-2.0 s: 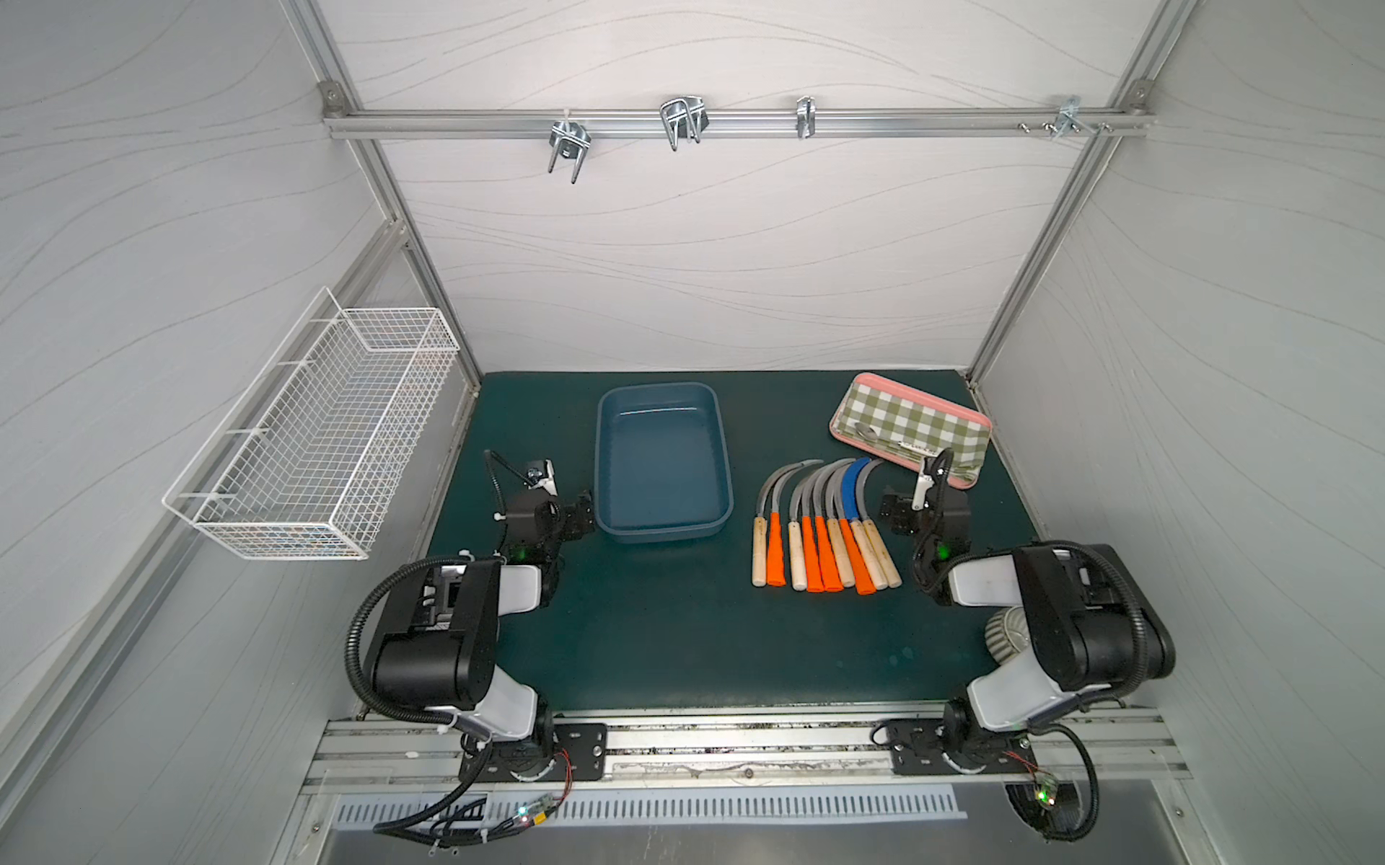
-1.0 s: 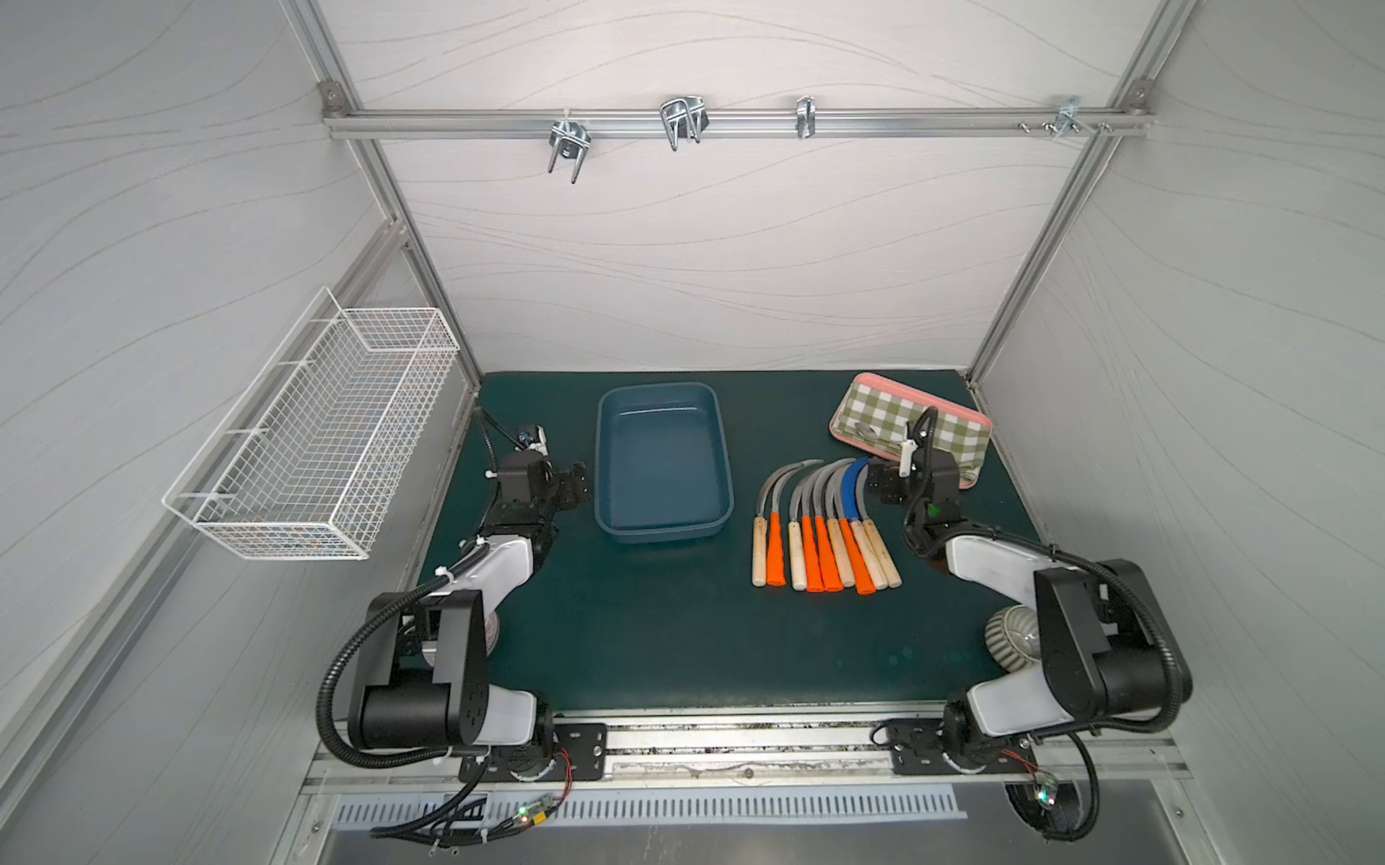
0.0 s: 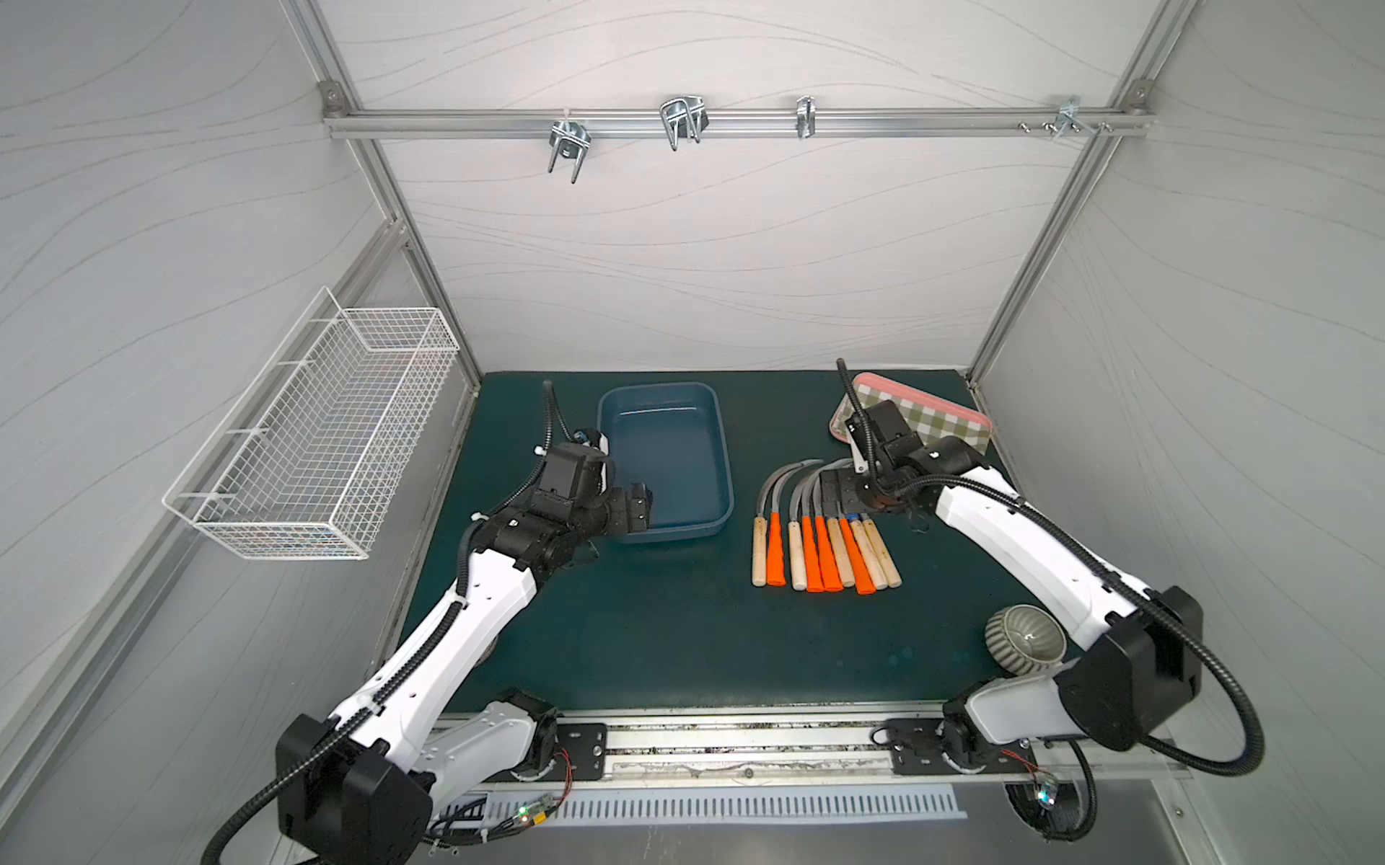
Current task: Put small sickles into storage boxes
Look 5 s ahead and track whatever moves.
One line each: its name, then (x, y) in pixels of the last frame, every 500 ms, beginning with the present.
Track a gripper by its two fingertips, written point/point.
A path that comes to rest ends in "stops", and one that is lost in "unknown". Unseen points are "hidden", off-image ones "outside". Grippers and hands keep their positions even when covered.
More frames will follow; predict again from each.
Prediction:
pale wooden-handled sickle: (801, 530) (801, 530) (801, 530) (801, 530) (798, 530) (797, 530) (799, 530) (803, 519) (799, 493) (795, 469) (782, 451)
left gripper: (649, 491)/(649, 521) (651, 530)/(649, 562) (651, 542)/(649, 573) (656, 543)/(654, 573) (658, 537)/(656, 569) (661, 533)/(659, 565) (664, 527)/(662, 559) (672, 512)/(670, 546) (682, 493)/(680, 527) (688, 476)/(686, 511) (690, 460)/(688, 494)
right gripper: (840, 489)/(853, 506) (816, 532)/(838, 536) (795, 544)/(819, 545) (783, 545)/(807, 545) (783, 546)/(804, 546) (786, 547)/(803, 547) (790, 547)/(806, 547) (794, 536)/(811, 536) (790, 511)/(808, 511) (786, 488)/(803, 488) (771, 470)/(789, 470)

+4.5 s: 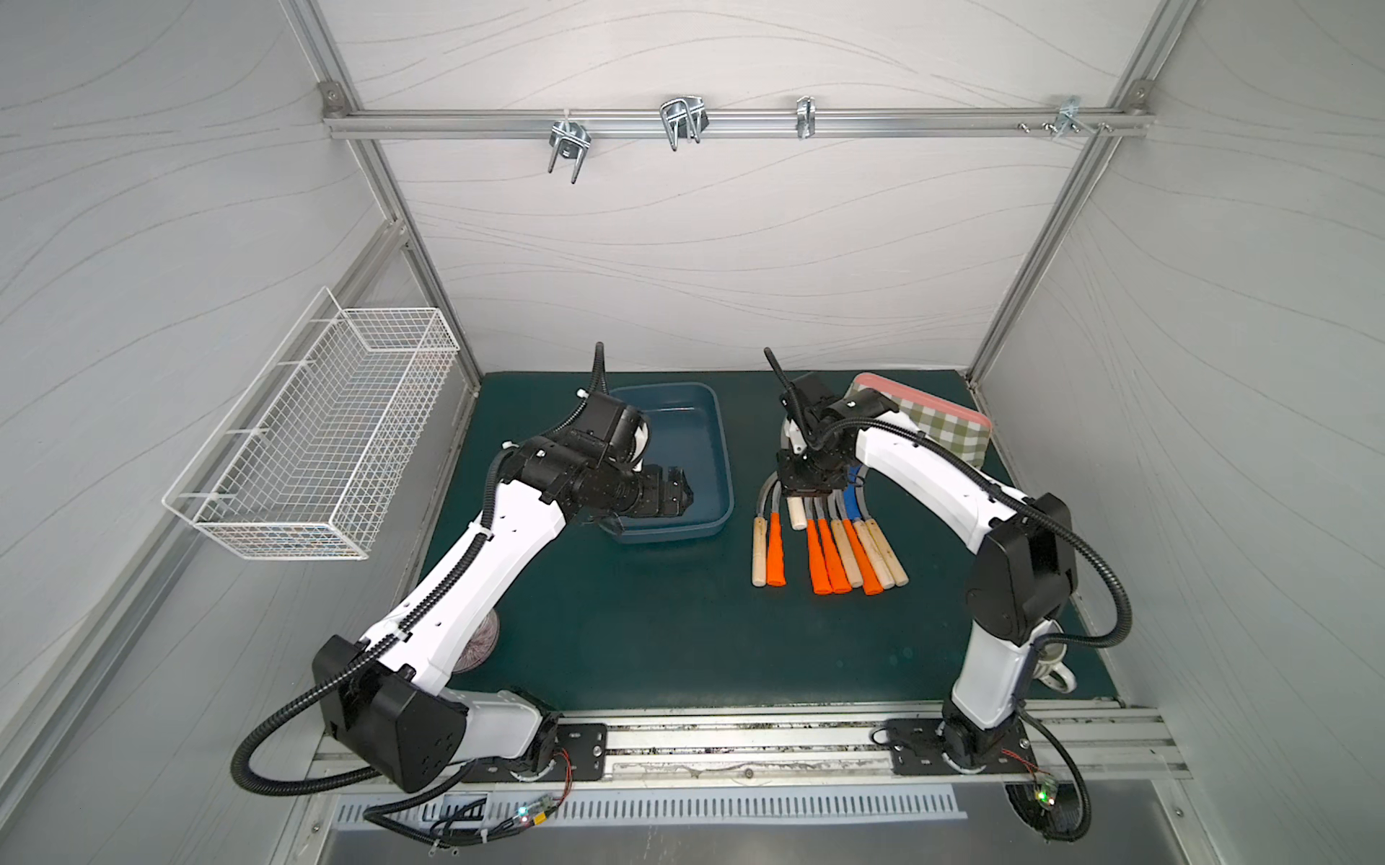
pale wooden-handled sickle: (794, 467) (781, 450) (755, 441) (729, 440) (701, 448) (692, 459) stops
left gripper: (688, 476)/(686, 510) (690, 458)/(688, 493) (682, 450)/(682, 484) (655, 451)/(658, 483) (651, 466)/(656, 498) (651, 474)/(654, 506) (651, 480)/(654, 513) (651, 482)/(654, 514) (654, 482)/(656, 515) (664, 483)/(666, 516) (693, 500)/(691, 534)
right gripper: (786, 487)/(803, 487) (770, 469)/(788, 469) (744, 461)/(762, 461) (719, 459)/(736, 459) (690, 468)/(707, 468) (684, 478)/(701, 478) (681, 487)/(699, 486) (674, 487)/(703, 484) (664, 480)/(710, 476) (676, 460)/(721, 456) (721, 483)/(763, 478)

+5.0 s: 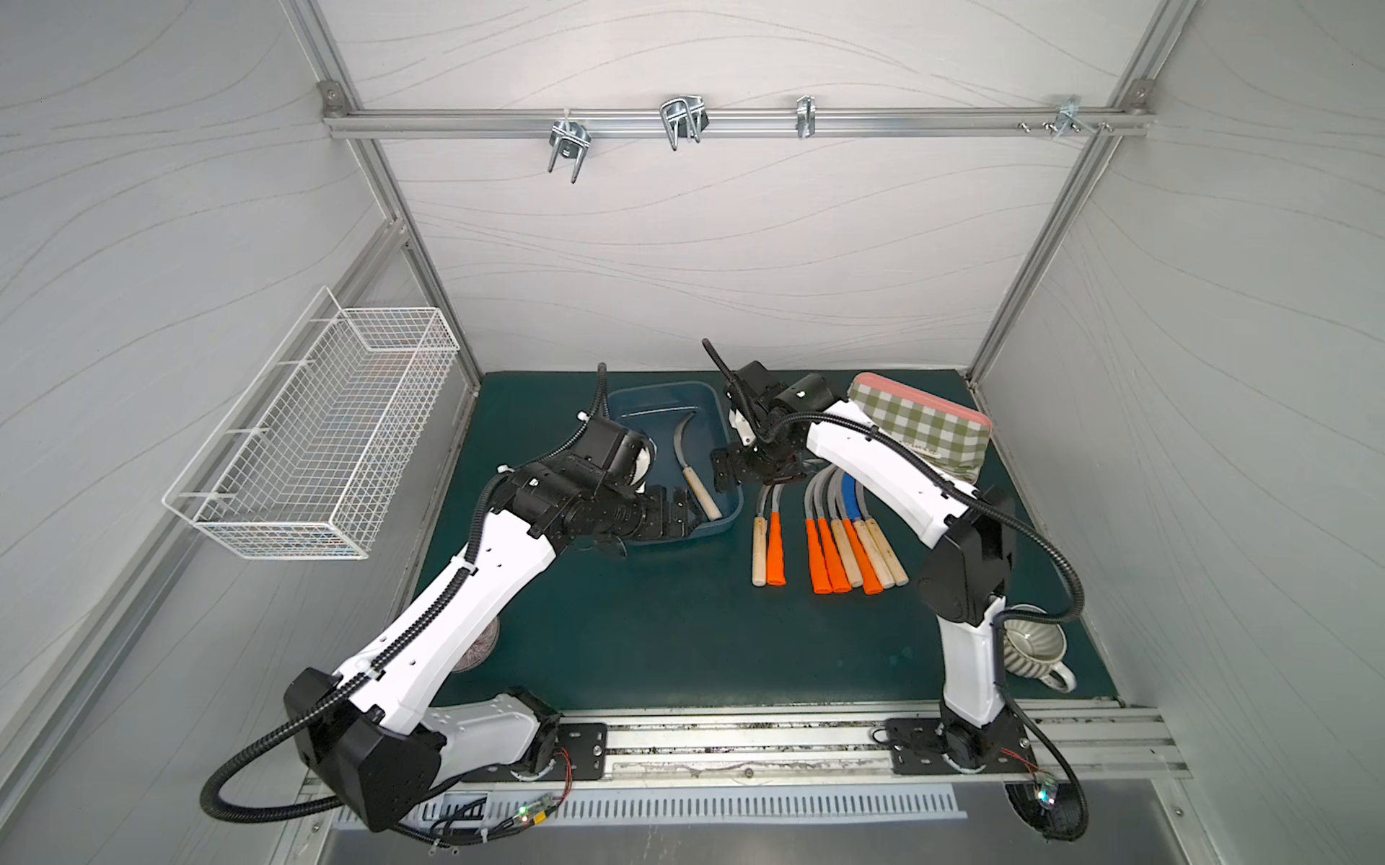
tan wooden-handled sickle: (766, 528) (766, 528) (766, 528) (766, 528) (766, 527) (766, 525) (768, 521) (770, 502) (764, 483) (747, 464) (730, 445)
left gripper: (692, 497)/(690, 532) (703, 534)/(698, 569) (707, 554)/(700, 589) (705, 558)/(698, 593) (702, 559)/(695, 593) (699, 560)/(692, 595) (697, 560)/(690, 595) (710, 537)/(702, 572) (715, 515)/(707, 550) (705, 495)/(699, 530) (695, 475)/(692, 510)
right gripper: (719, 480)/(762, 476) (748, 520)/(782, 516) (757, 544)/(784, 540) (750, 552)/(773, 550) (749, 557)/(770, 555) (752, 560)/(771, 558) (757, 558)/(775, 558) (762, 542)/(779, 542) (758, 524)/(775, 524) (742, 503)/(759, 503) (726, 482)/(743, 482)

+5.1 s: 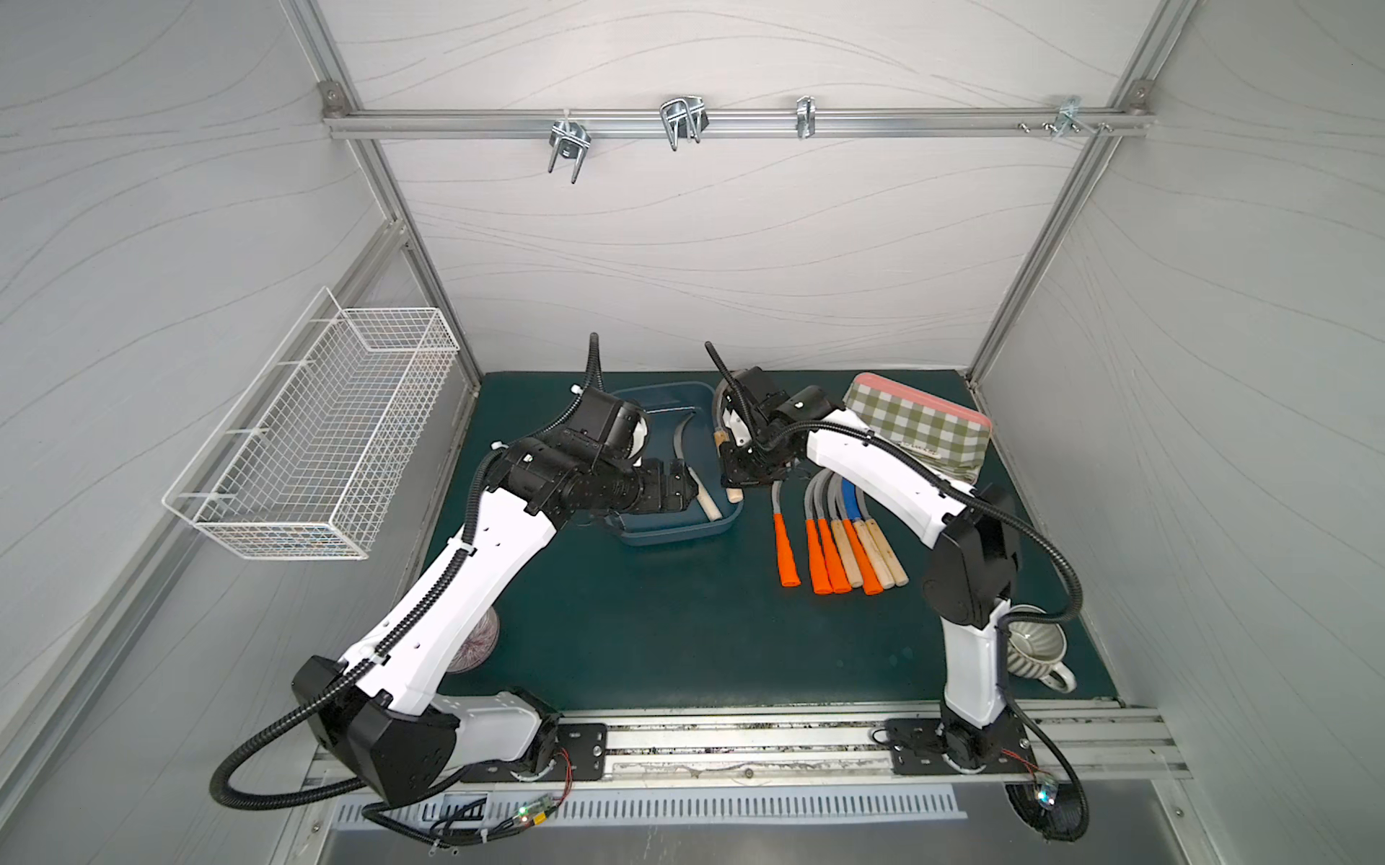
tan wooden-handled sickle: (727, 441) (706, 447) (685, 453) (678, 467) stops
left gripper: (692, 471)/(690, 506) (678, 478)/(678, 512) (664, 485)/(665, 517) (660, 490)/(662, 521) (658, 491)/(661, 523) (662, 492)/(664, 524) (677, 496)/(678, 529) (700, 517)/(698, 550) (704, 549)/(702, 583) (707, 569)/(703, 603) (708, 571)/(703, 605)
right gripper: (723, 478)/(740, 478) (703, 483)/(720, 482) (683, 487)/(700, 486) (676, 498)/(693, 496) (664, 497)/(699, 496) (661, 485)/(705, 487) (677, 477)/(720, 481) (718, 499)/(760, 503) (757, 540)/(792, 541) (773, 559)/(803, 557) (774, 562)/(801, 560)

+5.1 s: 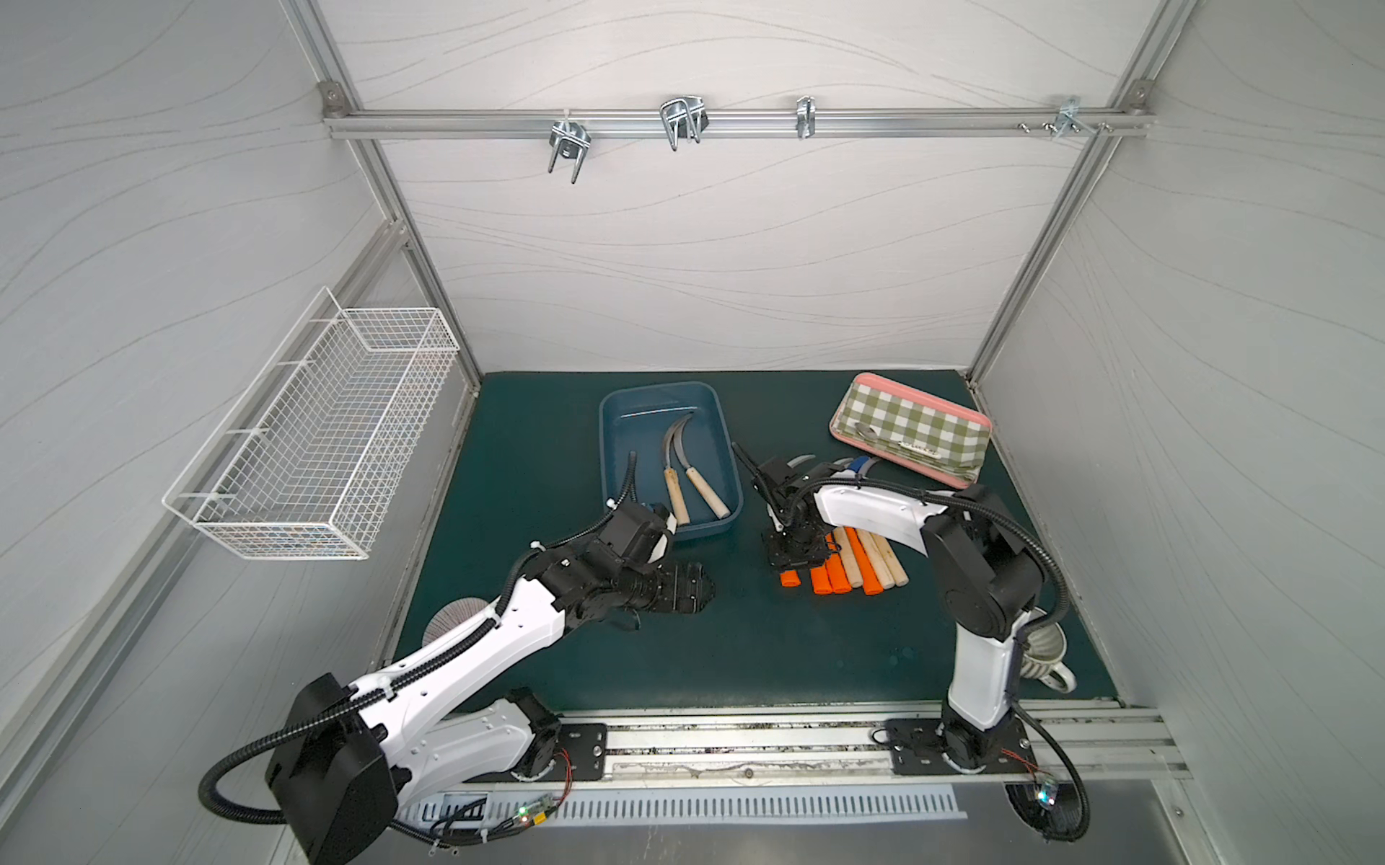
orange-handled sickle: (788, 528) (783, 525) (784, 521) (788, 510) (782, 488) (766, 451) (738, 437) (708, 442) (691, 455) (686, 466) (688, 470)
left gripper: (708, 571)/(703, 605) (708, 570)/(703, 605) (709, 566)/(704, 601) (712, 558)/(708, 593) (717, 544)/(713, 579) (715, 523)/(709, 558) (693, 503)/(692, 535) (673, 496)/(675, 528) (662, 507)/(664, 539) stops
right gripper: (775, 562)/(801, 560) (779, 560)/(799, 558) (780, 558)/(800, 556) (786, 549)/(805, 547) (780, 531)/(800, 529) (766, 498)/(785, 496) (738, 481)/(757, 479) (708, 480)/(728, 478) (691, 490)/(710, 488) (683, 497)/(705, 494) (678, 493)/(711, 489)

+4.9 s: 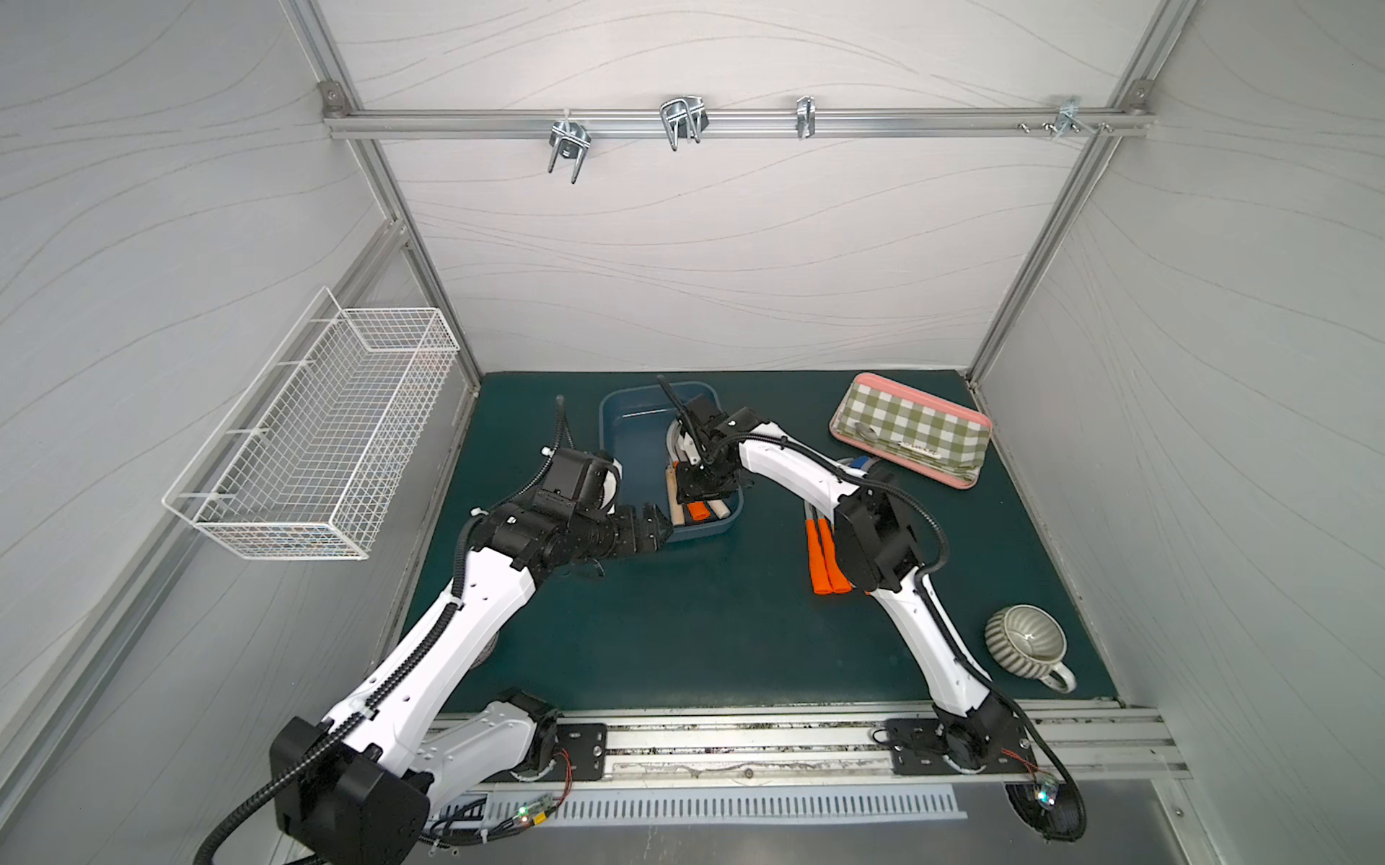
orange-handled sickle: (818, 534) (818, 534) (818, 534) (818, 534) (818, 534) (818, 534) (818, 534) (818, 534) (815, 533) (806, 520) (795, 497)
left gripper: (662, 510)/(664, 543) (664, 510)/(666, 543) (675, 512)/(676, 544) (703, 524)/(700, 558) (724, 542)/(717, 576) (732, 571)/(724, 604) (730, 588)/(720, 622) (728, 590)/(717, 625) (729, 589)/(718, 622) (729, 583)/(720, 617) (731, 571)/(722, 606)
right gripper: (679, 495)/(710, 491) (673, 487)/(713, 482) (687, 489)/(730, 485) (719, 508)/(763, 504) (753, 531)/(795, 529) (786, 561)/(823, 558) (801, 565)/(831, 563) (803, 566)/(829, 564) (806, 567)/(827, 564) (800, 557)/(819, 555) (789, 537)/(809, 535)

